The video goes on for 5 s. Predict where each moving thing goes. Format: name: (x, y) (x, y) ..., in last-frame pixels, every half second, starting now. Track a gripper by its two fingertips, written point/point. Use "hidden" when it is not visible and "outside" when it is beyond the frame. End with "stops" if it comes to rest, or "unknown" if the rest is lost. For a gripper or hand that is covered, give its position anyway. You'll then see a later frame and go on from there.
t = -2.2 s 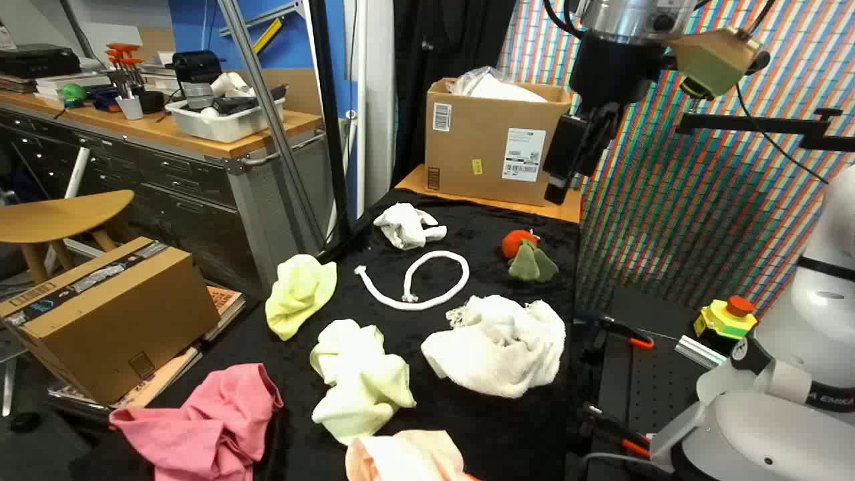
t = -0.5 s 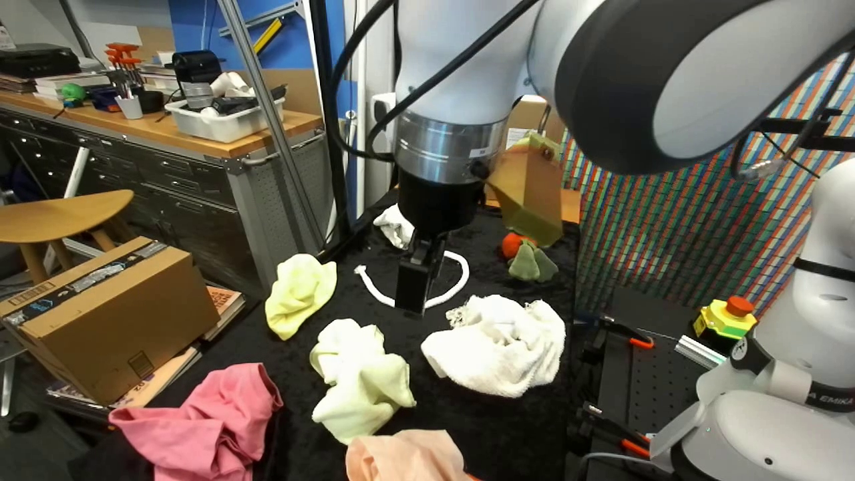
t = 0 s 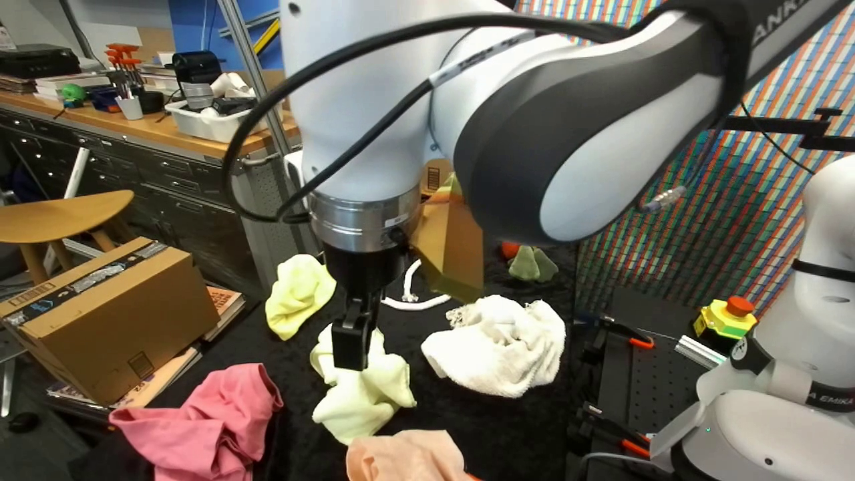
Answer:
pink cloth: (204, 428) (204, 428) (204, 428) (204, 428) (204, 428) (205, 428) (208, 429) (211, 428) (213, 423) (221, 399) (231, 395)
gripper: (376, 296)/(360, 358) (319, 335)/(300, 407) (267, 363)/(241, 443) (239, 374)/(206, 454) (235, 359)/(199, 432) (246, 358)/(213, 425) (251, 359)/(220, 420) (247, 379)/(237, 399) (254, 384)/(251, 388) (253, 298)/(250, 302) (310, 173)/(306, 176)

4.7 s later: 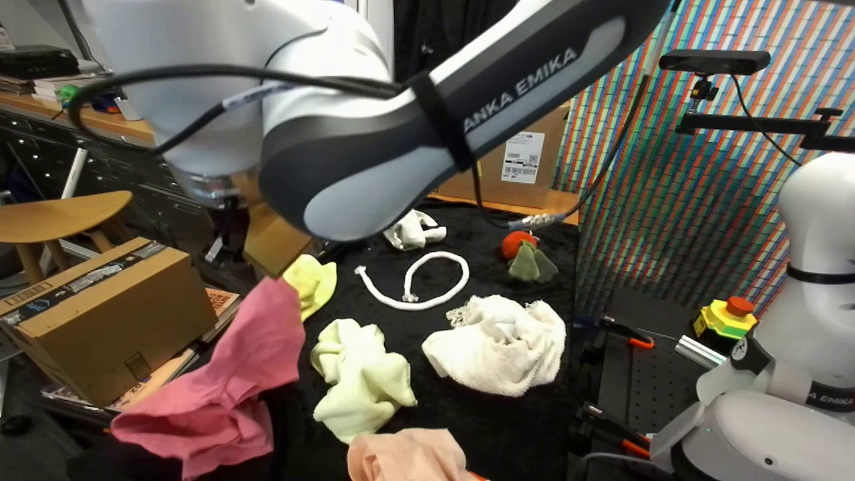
large white towel: (498, 346) (498, 346) (498, 346) (498, 346) (498, 346) (498, 346) (498, 350) (501, 348) (493, 351) (474, 333) (441, 300)
gripper: (265, 253)/(261, 257) (343, 143)/(338, 145) (447, 153)/(429, 160) (517, 220)/(477, 242) (527, 260)/(490, 286) (517, 293)/(488, 323) (524, 317)/(499, 351) (515, 334)/(504, 350) (498, 342)/(497, 344) (473, 314)/(472, 315) (442, 257)/(442, 258)

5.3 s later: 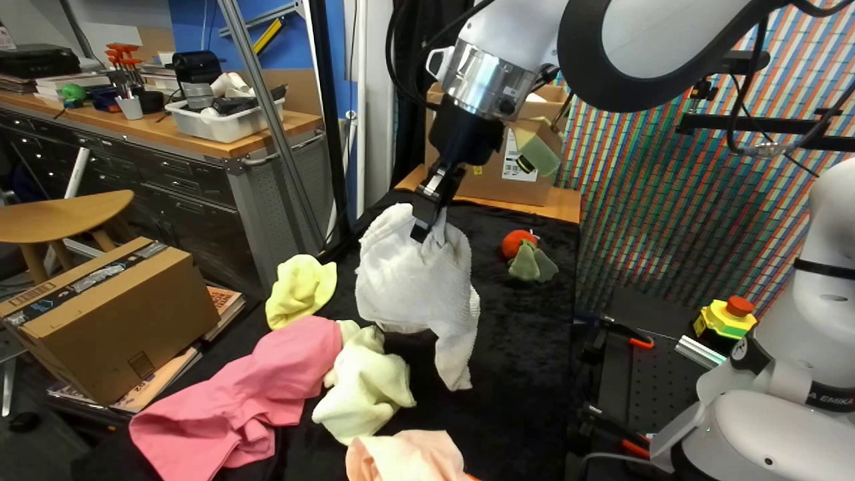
large white towel: (419, 282) (377, 273) (339, 268) (320, 274) (315, 292) (311, 318) stops
gripper: (420, 236)/(419, 237) (368, 204)/(366, 205) (316, 187)/(314, 188) (270, 195)/(269, 196) (268, 216)/(265, 217) (288, 227)/(253, 243) (329, 222)/(276, 251) (411, 224)/(370, 249) (473, 221)/(437, 239) (495, 228)/(459, 242) (496, 235)/(463, 248)

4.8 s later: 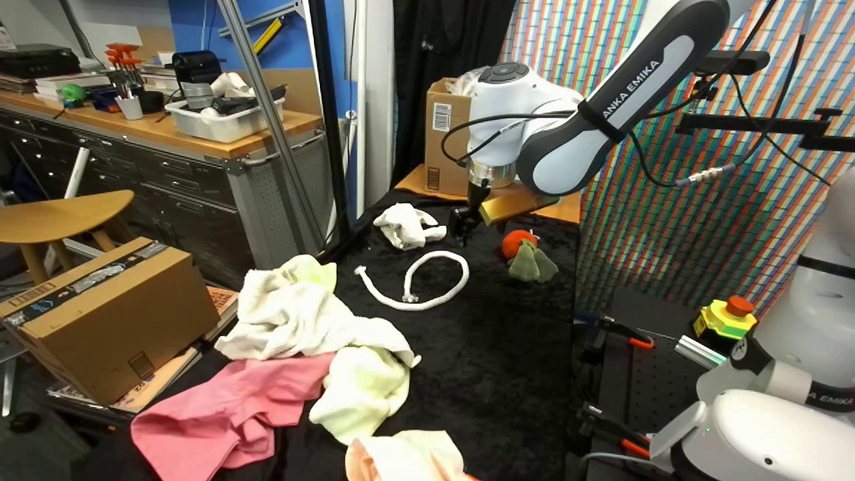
gripper: (497, 231)/(463, 244) (492, 243)/(461, 258) (482, 247)/(452, 261) (473, 252)/(442, 262) (471, 255)/(440, 264) (467, 253)/(436, 262) stops

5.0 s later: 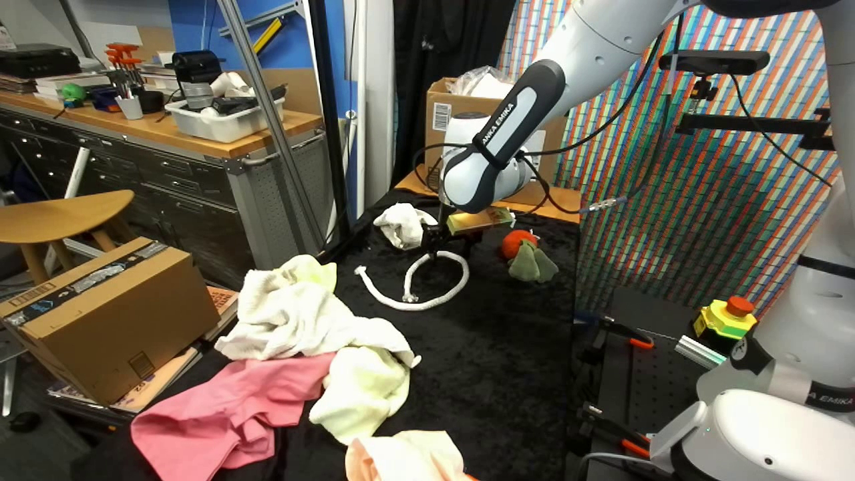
white rope: (417, 282) (415, 282) (413, 282) (411, 282) (408, 283) (406, 284) (399, 279) (389, 268) (377, 258) (352, 262) (327, 266)
gripper: (464, 256)/(434, 263) (453, 257)/(442, 259) (452, 256)/(442, 257) (447, 256)/(438, 258) (436, 261)/(432, 262) (426, 259)/(425, 261) (418, 252)/(417, 253) (405, 238)/(404, 239) (382, 209)/(381, 209) (349, 188)/(347, 189) (321, 197)/(320, 199)

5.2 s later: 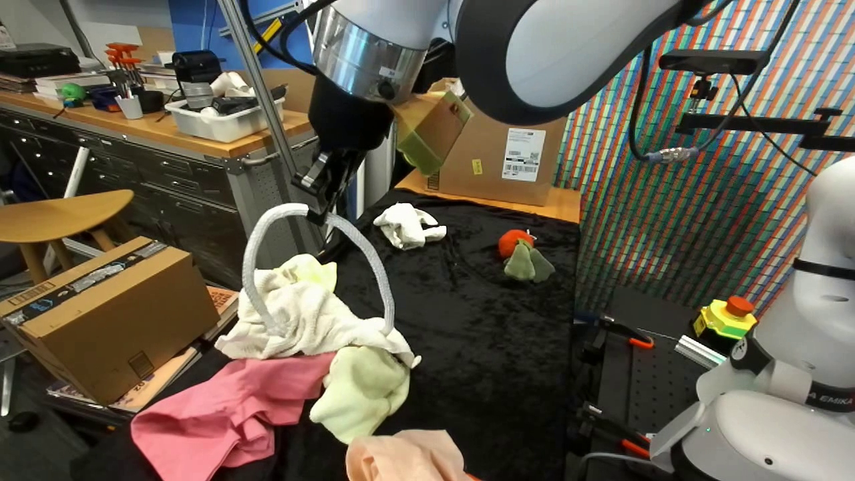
white rope: (317, 267) (331, 339) stops
gripper: (318, 215)/(316, 217) (326, 223)/(312, 244) (355, 195)/(326, 232) (402, 173)/(375, 200) (442, 169)/(416, 190) (448, 190)/(426, 210) (438, 204)/(420, 224) (423, 206)/(405, 224) (410, 203)/(391, 220) (408, 212)/(389, 229) (410, 221)/(396, 235)

